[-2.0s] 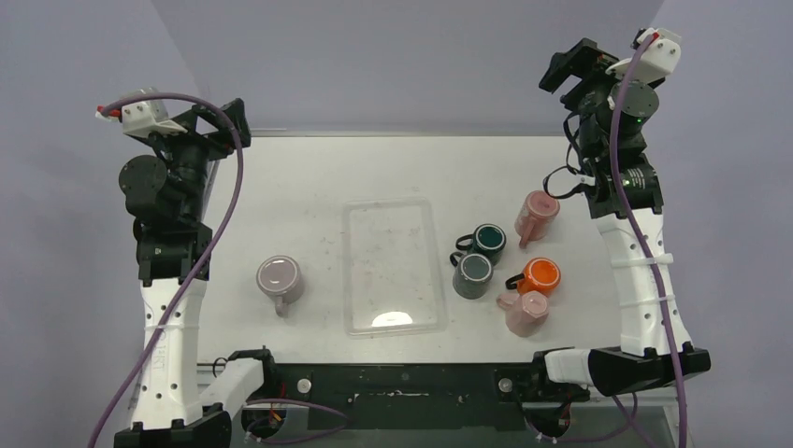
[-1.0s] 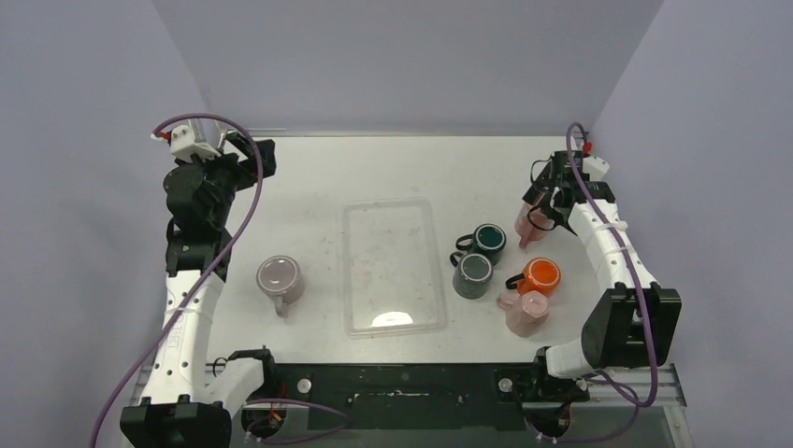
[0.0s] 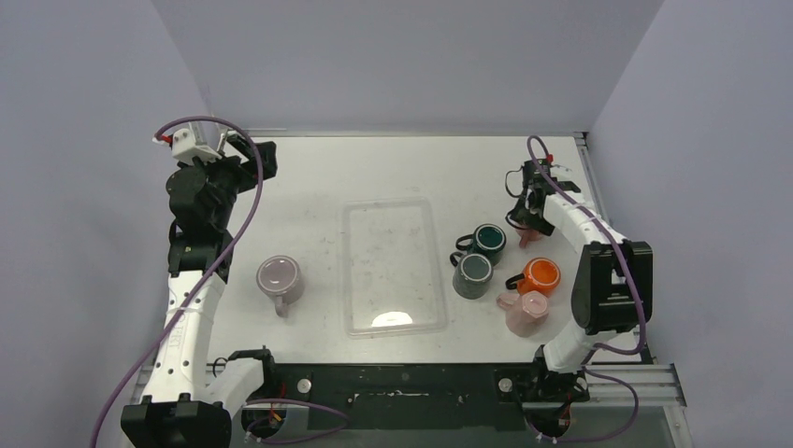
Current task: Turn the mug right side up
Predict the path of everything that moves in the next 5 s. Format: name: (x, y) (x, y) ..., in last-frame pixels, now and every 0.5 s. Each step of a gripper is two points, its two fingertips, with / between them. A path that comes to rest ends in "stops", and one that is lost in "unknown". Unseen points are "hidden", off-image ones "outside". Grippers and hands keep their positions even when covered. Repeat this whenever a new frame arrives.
pink patterned mug: (537, 217) (537, 216) (538, 214) (538, 187) (529, 170) (502, 163) (487, 147) (467, 143) (451, 132) (444, 120) (444, 121)
robot's left gripper: (240, 155)/(272, 142) (239, 155)/(271, 142) (241, 156)/(271, 141) (260, 162)/(284, 146) (272, 179)/(292, 160) (300, 180)/(322, 164) (374, 181)/(392, 167) (416, 178)/(427, 156) (423, 171)/(431, 147) (434, 155)/(437, 139) (434, 143)/(435, 136)
robot's right gripper: (523, 223)/(537, 230) (530, 226)/(532, 227) (532, 220)/(536, 221) (535, 190)/(539, 193) (529, 172)/(533, 174) (496, 167)/(500, 169) (484, 154)/(487, 157) (460, 155)/(462, 159) (447, 139)/(448, 142) (441, 134)/(442, 138) (441, 135)/(440, 138)

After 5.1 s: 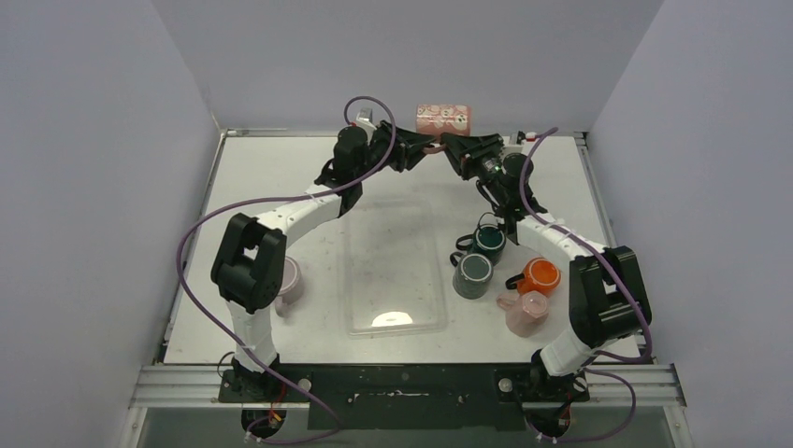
pink patterned mug: (444, 121) (442, 122) (434, 125) (401, 138) (369, 172) (362, 200) (362, 206) stops
robot's left gripper: (434, 143)/(434, 137) (432, 141)/(433, 137) (421, 139)/(422, 136) (391, 150)/(393, 147) (362, 182)/(366, 181) (353, 213)/(358, 212) (357, 216)/(361, 216) (347, 211)/(372, 210) (335, 197)/(368, 196) (323, 205)/(358, 203) (320, 206)/(354, 204)
robot's right gripper: (440, 137)/(440, 140) (439, 138)/(439, 141) (431, 145)/(430, 153) (427, 154)/(426, 171) (431, 172)/(443, 191) (446, 181)/(464, 200) (452, 191)/(471, 209) (467, 200)/(492, 218) (477, 205)/(504, 222) (481, 216)/(509, 232) (475, 235)/(505, 250)

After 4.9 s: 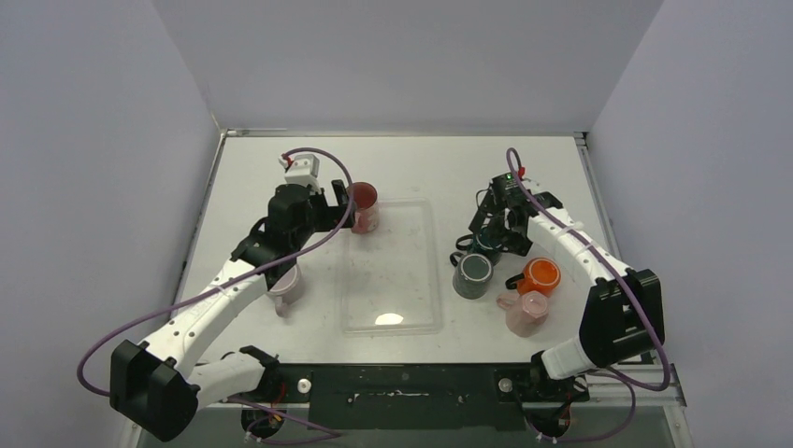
dark green mug: (487, 244) (487, 244) (483, 233) (481, 227) (480, 228) (482, 227) (488, 226) (500, 228) (500, 227) (503, 224) (504, 221)
robot's left gripper: (320, 206)/(354, 204) (321, 208)/(355, 206) (322, 208)/(356, 207) (318, 207)/(352, 205) (309, 204)/(344, 201) (305, 207)/(339, 202) (304, 210)/(338, 204) (306, 211)/(340, 206) (306, 212)/(340, 207) (300, 210)/(333, 203) (298, 209)/(331, 201)
robot's right gripper: (476, 233)/(506, 249) (470, 236)/(500, 251) (471, 226)/(498, 236) (460, 223)/(490, 232) (442, 211)/(463, 227) (446, 208)/(459, 227) (462, 215)/(474, 234) (483, 217)/(498, 238) (486, 220)/(495, 234) (489, 222)/(494, 228) (489, 220)/(491, 222)

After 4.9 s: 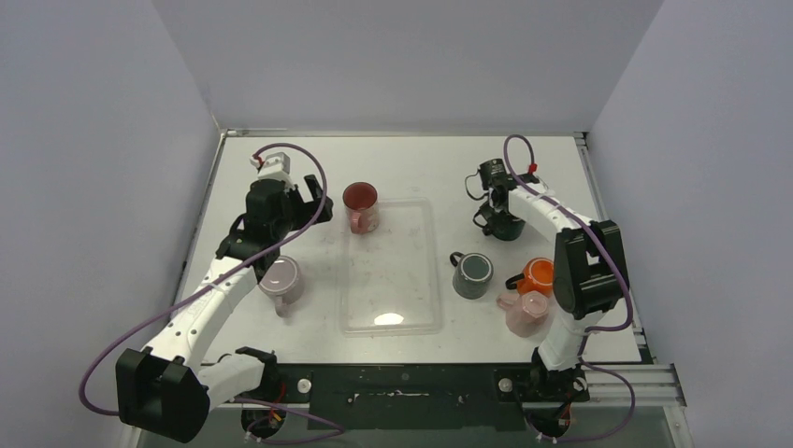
dark green mug: (506, 222) (498, 220) (480, 207) (459, 183) (438, 177) (431, 185) (428, 202) (425, 212) (424, 214) (423, 217) (418, 217)
robot's left gripper: (298, 209)/(330, 201) (305, 201)/(337, 194) (332, 194)/(359, 185) (374, 189)/(395, 174) (411, 189)/(420, 164) (415, 193)/(421, 172) (411, 179)/(426, 179) (416, 204)/(430, 211) (415, 210)/(425, 215) (420, 215)/(422, 216) (414, 209)/(417, 209)
robot's right gripper: (489, 222)/(492, 225) (485, 216)/(487, 219) (470, 200)/(472, 203) (454, 181)/(455, 183) (431, 174)/(431, 175) (429, 171)/(429, 173) (423, 187)/(422, 188) (417, 194)/(417, 195) (417, 197)/(417, 198) (417, 197)/(417, 200) (436, 190)/(443, 214)

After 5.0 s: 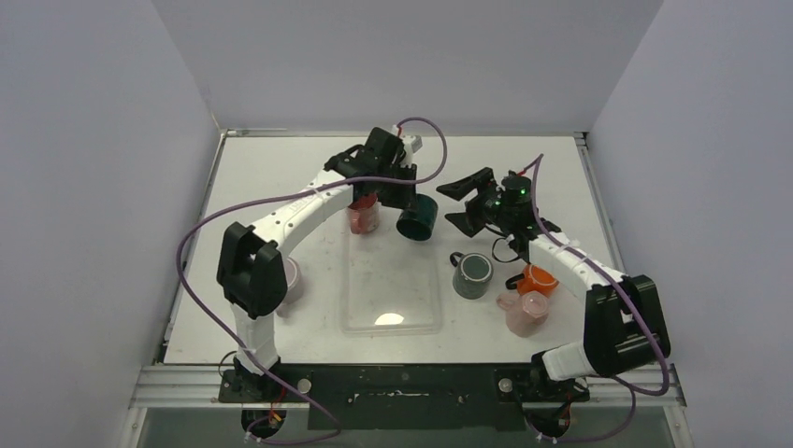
dark green mug: (418, 217) (416, 218) (416, 219) (413, 221) (410, 224) (408, 226) (402, 220) (399, 215) stops
robot's left gripper: (414, 208)/(417, 208) (413, 205)/(415, 204) (410, 205)/(413, 204) (405, 207)/(408, 206) (405, 204)/(409, 203) (396, 182)/(409, 176) (353, 196)/(367, 189) (338, 196)/(354, 189) (328, 206)/(346, 200) (275, 265)/(311, 253) (271, 308)/(305, 294)
robot's right gripper: (437, 191)/(444, 214) (418, 215)/(443, 216) (415, 213)/(435, 208) (419, 224)/(431, 221) (423, 223)/(424, 222) (422, 232)/(424, 232) (418, 230)/(420, 230) (408, 217)/(417, 218) (407, 208)/(432, 212) (430, 205)/(456, 211) (428, 208)/(452, 215)

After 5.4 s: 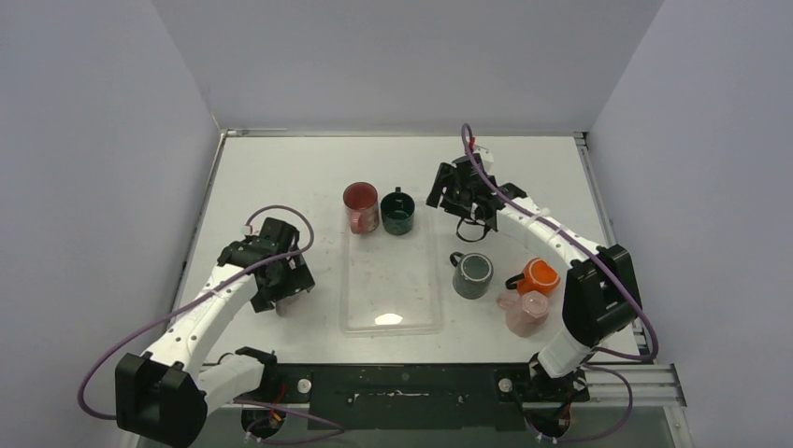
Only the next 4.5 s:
mauve mug: (281, 281) (284, 282) (284, 280) hidden (292, 270) (300, 259) (310, 251) (321, 238) (322, 218) (323, 207)
robot's left gripper: (275, 307)/(306, 292) (280, 301)/(299, 292) (288, 297)/(301, 291) (290, 294)/(295, 292) (297, 285)/(301, 283) (297, 266)/(301, 264) (303, 260)/(306, 258) (313, 249)/(316, 246) (312, 230)/(314, 227) (314, 222)/(315, 218)
robot's right gripper: (429, 200)/(451, 207) (427, 205)/(446, 212) (426, 204)/(448, 213) (426, 198)/(449, 208) (421, 188)/(446, 200) (409, 184)/(432, 196) (394, 187)/(412, 199) (370, 196)/(380, 212) (348, 205)/(351, 226) (352, 220)/(353, 245)

